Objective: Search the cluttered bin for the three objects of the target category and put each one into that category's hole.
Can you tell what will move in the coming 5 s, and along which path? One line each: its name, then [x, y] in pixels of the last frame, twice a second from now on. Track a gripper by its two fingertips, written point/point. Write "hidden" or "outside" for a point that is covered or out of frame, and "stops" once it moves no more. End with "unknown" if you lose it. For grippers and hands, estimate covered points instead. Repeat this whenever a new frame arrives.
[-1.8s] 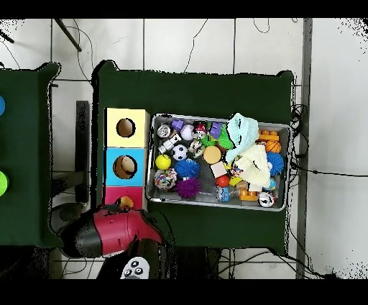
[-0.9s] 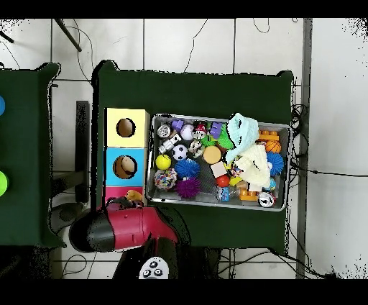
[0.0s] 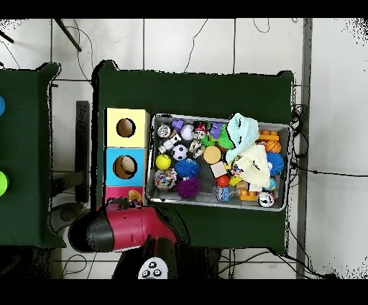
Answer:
tan wooden cylinder: [135, 197] [132, 199] [121, 201] [121, 200] [121, 200] [122, 200] [124, 202] hidden hidden hidden hidden
gripper: [135, 199]/[135, 199] [132, 200]/[133, 200] [123, 202]/[124, 203] [123, 201]/[124, 201] [123, 201]/[124, 201] [123, 201]/[124, 201] [130, 201]/[131, 201] [134, 199]/[134, 199] [129, 198]/[134, 198] stops

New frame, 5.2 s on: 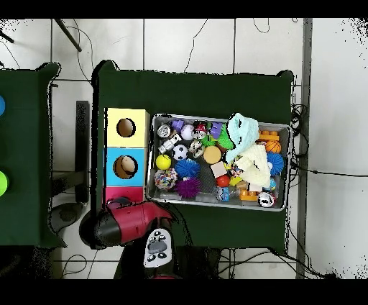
gripper: [126, 198]/[135, 199] [125, 199]/[134, 200] [124, 201]/[133, 201] [124, 201]/[133, 201] [123, 201]/[132, 201] [125, 200]/[136, 200] [130, 196]/[142, 198] [146, 183]/[158, 185] [158, 169]/[169, 171] [168, 161]/[180, 163] [178, 149]/[190, 151]

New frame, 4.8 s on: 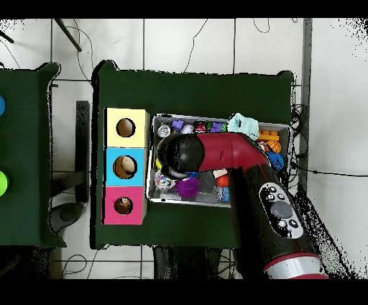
gripper: [174, 155]/[186, 157] [183, 140]/[195, 141] [190, 127]/[202, 126] [210, 108]/[223, 107] [232, 92]/[245, 90] [255, 88]/[268, 86] [270, 91]/[283, 89] [271, 93]/[285, 91] [268, 96]/[282, 94] [261, 100]/[274, 97] [257, 101]/[270, 98]

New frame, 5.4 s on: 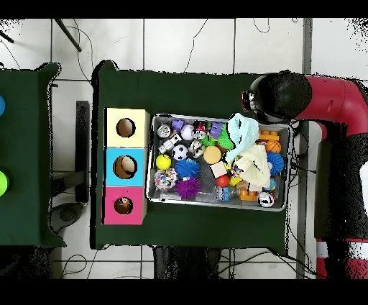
light blue cloth: [241, 135] [241, 135] [241, 135] [241, 135] [241, 135] [241, 135] [241, 135] [241, 135] [241, 134] [237, 133] [235, 132]
gripper: [255, 100]/[268, 97] [247, 105]/[259, 102] [239, 111]/[251, 107] [235, 112]/[247, 109] [236, 115]/[248, 111] [232, 124]/[244, 121] [235, 131]/[247, 127] [241, 135]/[253, 131] [236, 134]/[247, 131] [227, 133]/[237, 130] [226, 129]/[231, 127]

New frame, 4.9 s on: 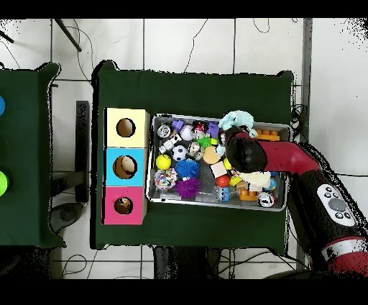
light blue cloth: [235, 132] [232, 132] [226, 139] [219, 148] [213, 156] [209, 163] [210, 168] [212, 173] [213, 175] stops
purple toy brick: [213, 129] [212, 130] [206, 139] hidden hidden [210, 143] stops
gripper: [225, 129]/[233, 127] [227, 128]/[228, 128] [225, 137]/[226, 137] [220, 146]/[221, 145] [213, 155]/[214, 154] [208, 165]/[209, 164] [188, 170]/[199, 166] [190, 181]/[200, 179] [201, 187]/[212, 187] [192, 190]/[204, 189] [171, 183]/[182, 180]

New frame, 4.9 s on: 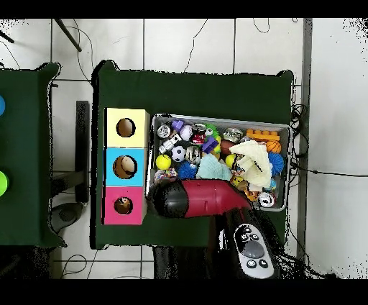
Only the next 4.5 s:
gripper: [173, 185]/[184, 183] [182, 166]/[194, 165] [209, 147]/[221, 147] [221, 135]/[234, 135] [229, 122]/[241, 123] [240, 125]/[252, 126] [253, 129]/[265, 131] [265, 128]/[277, 129] [258, 137]/[270, 138] [247, 147]/[259, 148]

